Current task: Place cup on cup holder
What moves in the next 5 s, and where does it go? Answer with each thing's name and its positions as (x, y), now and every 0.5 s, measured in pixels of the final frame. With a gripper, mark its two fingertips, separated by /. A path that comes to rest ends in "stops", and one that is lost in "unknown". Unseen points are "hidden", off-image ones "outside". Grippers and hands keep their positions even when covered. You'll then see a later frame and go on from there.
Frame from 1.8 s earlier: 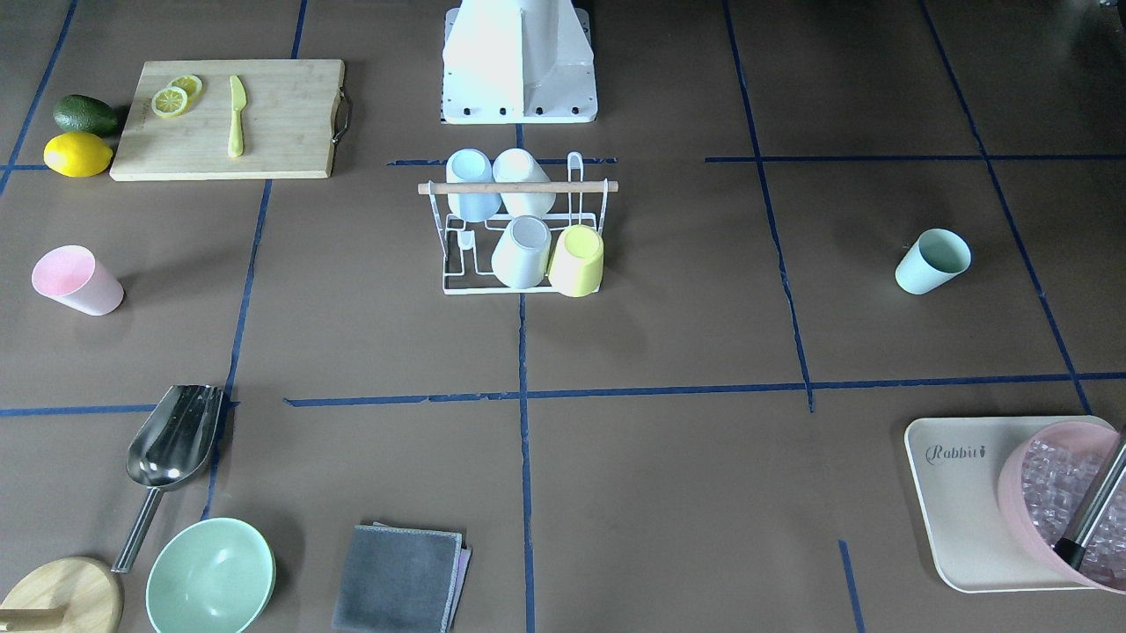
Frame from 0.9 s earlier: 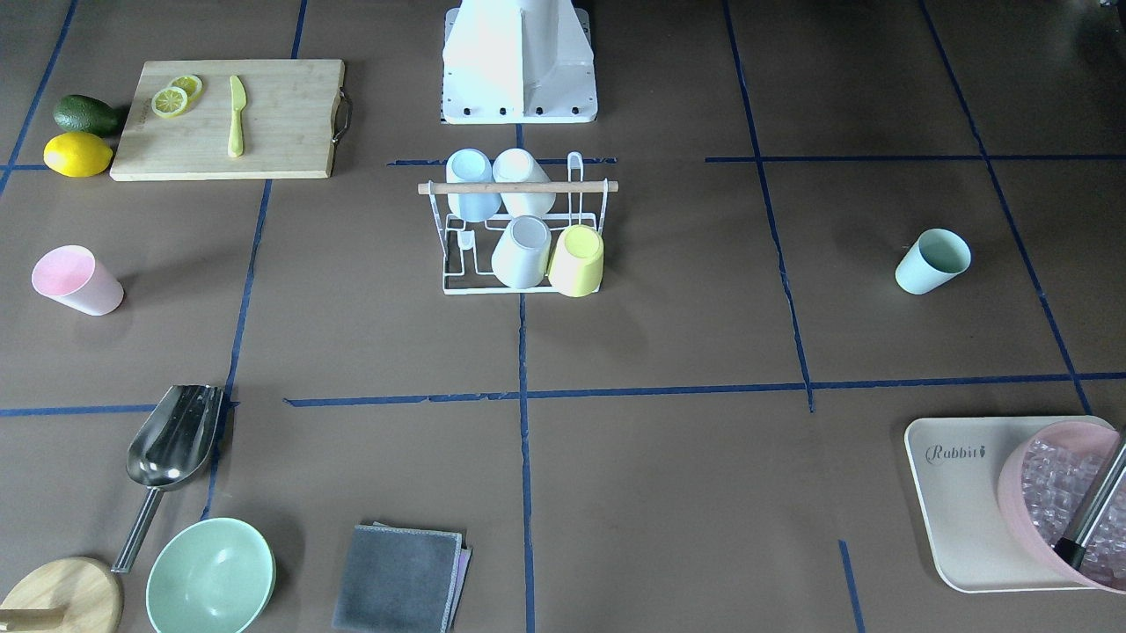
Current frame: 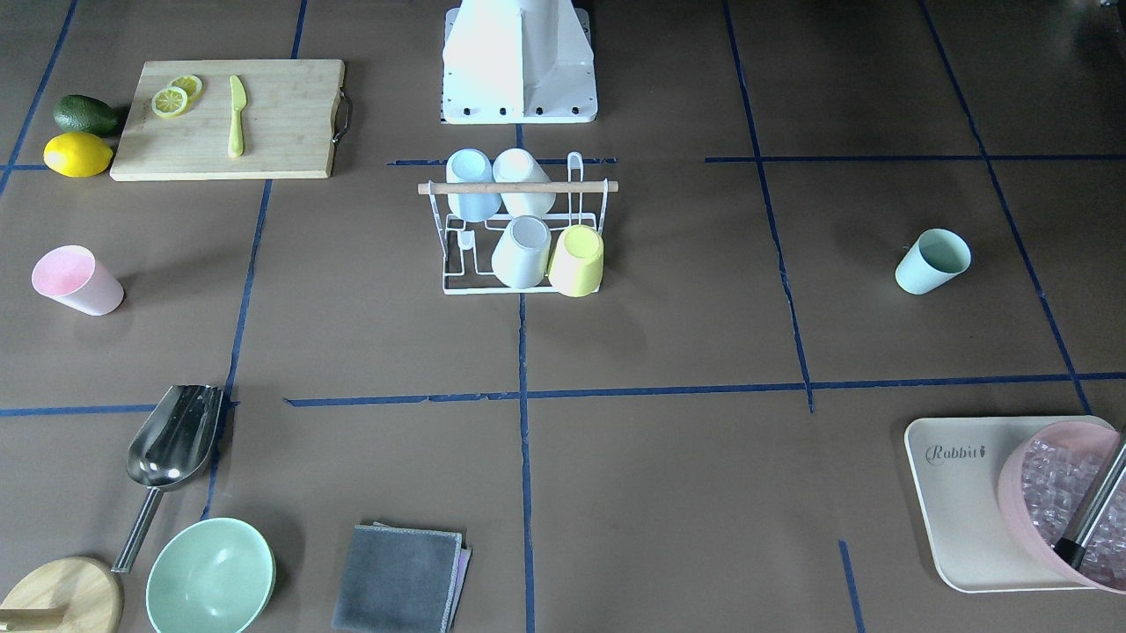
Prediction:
robot's left gripper: outside outside outside outside/(1089, 223) outside/(1064, 261) (1094, 319)/(1021, 306) (1022, 319)/(955, 302) (964, 310)/(902, 290) (952, 292)/(893, 274) (948, 278)/(891, 262) (949, 270)/(892, 256)
robot's right gripper: outside outside outside outside (25, 319)/outside (53, 318)/outside (78, 309)/(14, 310) (98, 300)/(35, 301) (113, 296)/(52, 297) (119, 292)/(59, 294) (121, 289)/(70, 292)

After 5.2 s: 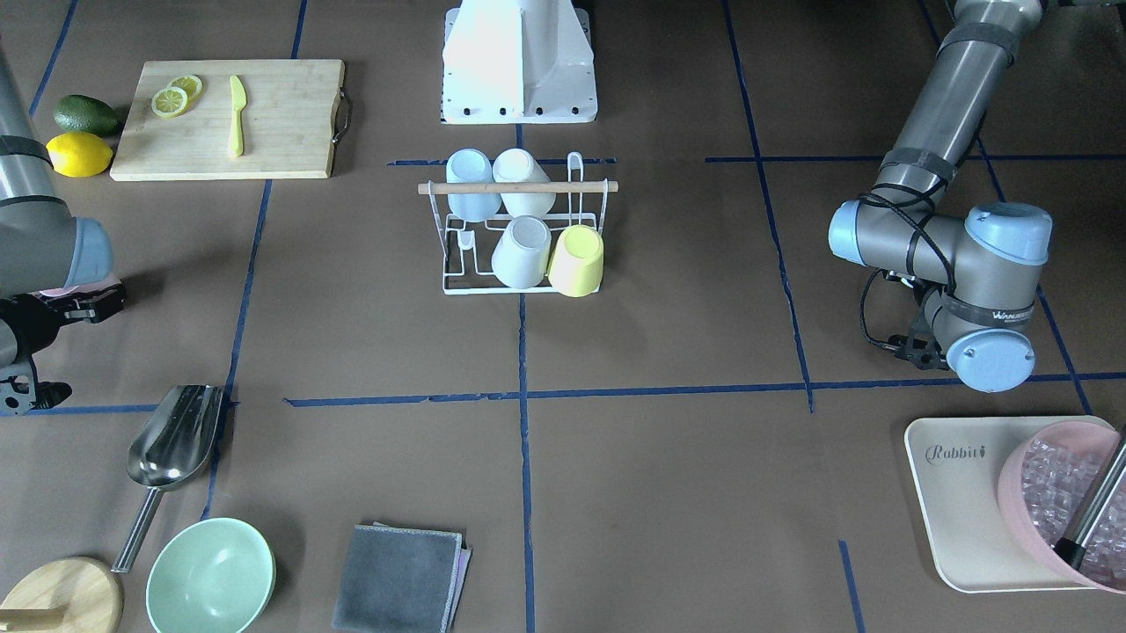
pink cup: (77, 281) (73, 281) (81, 280) (117, 277) (150, 287) (179, 306) (221, 313) (291, 291) (379, 242) (422, 234) (464, 226)
mint green cup: hidden hidden (934, 255) (893, 249) (828, 224) (747, 188) (669, 148) (608, 109) (606, 111) (594, 121) (581, 131)
robot's left gripper: (947, 266)/(893, 252) (944, 252)/(902, 243) (963, 270)/(917, 257) (921, 274)/(872, 248) (848, 262)/(797, 230) (765, 247)/(721, 205) (667, 199)/(629, 155) (599, 142)/(566, 103) (598, 140)/(568, 101) (579, 139)/(551, 101) (567, 162)/(541, 125)
robot's right gripper: (121, 290)/(78, 292) (118, 297)/(73, 303) (129, 290)/(82, 305) (162, 266)/(121, 299) (198, 266)/(164, 309) (213, 293)/(187, 343) (249, 305)/(224, 356) (325, 280)/(300, 329) (413, 228)/(391, 278) (460, 194)/(437, 246) (500, 205)/(479, 256)

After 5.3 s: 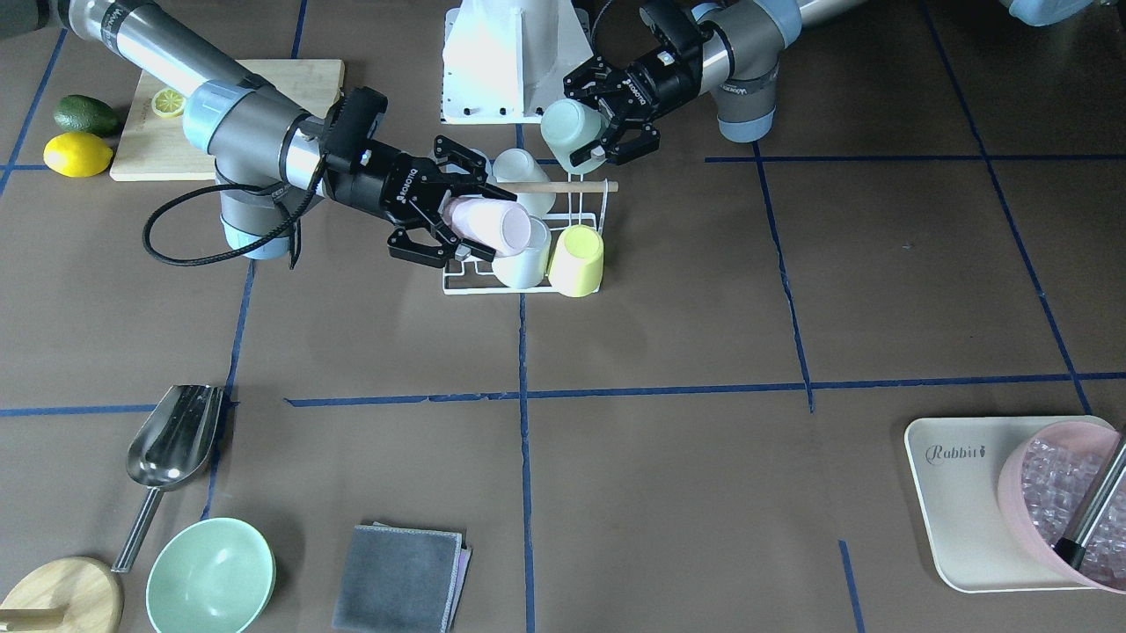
pink cup: (486, 222) (492, 215) (486, 216) (478, 218) (474, 227) (471, 237) (469, 247) stops
mint green cup: (575, 135) (574, 135) (574, 151) (575, 170) (575, 175) stops
robot's left gripper: (565, 163)/(539, 127) (563, 163)/(538, 127) (566, 167)/(541, 132) (574, 171)/(542, 127) (579, 169)/(542, 119) (608, 145)/(564, 93) (663, 189)/(608, 142) (760, 277)/(696, 230) (928, 322)/(850, 276) (1067, 295)/(978, 273) outside/(1050, 253)
robot's right gripper: (518, 206)/(499, 255) (525, 200)/(508, 245) (513, 200)/(496, 244) (508, 202)/(491, 246) (506, 201)/(491, 245) (505, 193)/(490, 238) (497, 186)/(476, 247) (483, 214)/(458, 278) (459, 285)/(423, 353) (420, 345)/(367, 406) (345, 373)/(277, 416)

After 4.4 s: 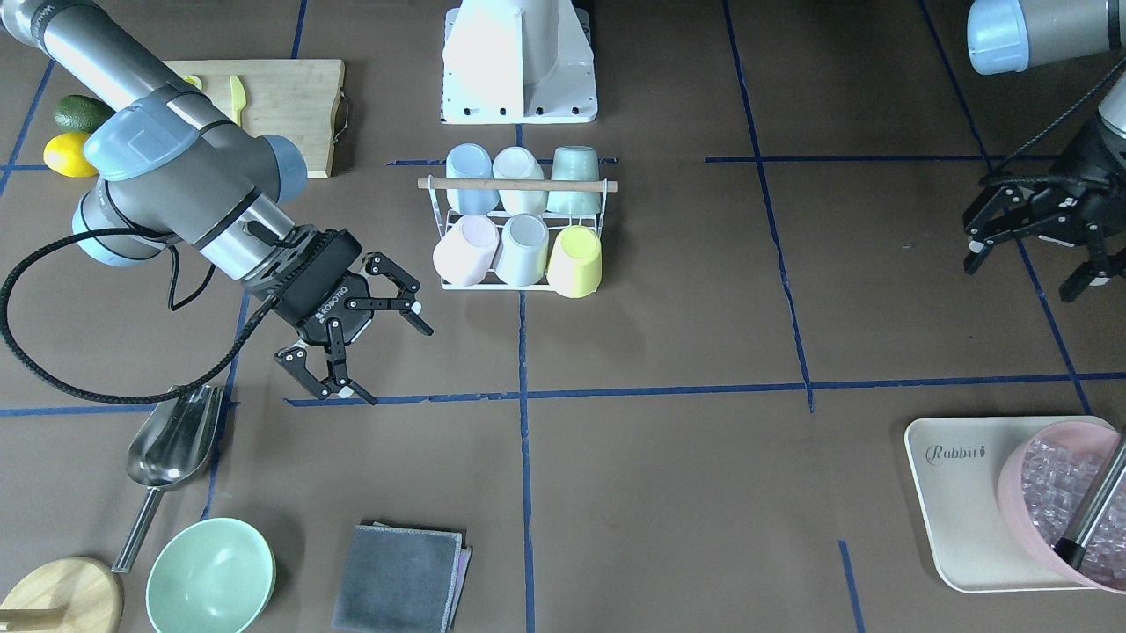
robot's left gripper: (1054, 301)/(965, 273) (1113, 263)/(1032, 258) outside/(1121, 245) outside outside outside outside outside stops
robot's right gripper: (432, 336)/(382, 399) (360, 371)/(294, 418) (310, 371)/(238, 406) (222, 366)/(146, 394) outside outside outside outside outside stops

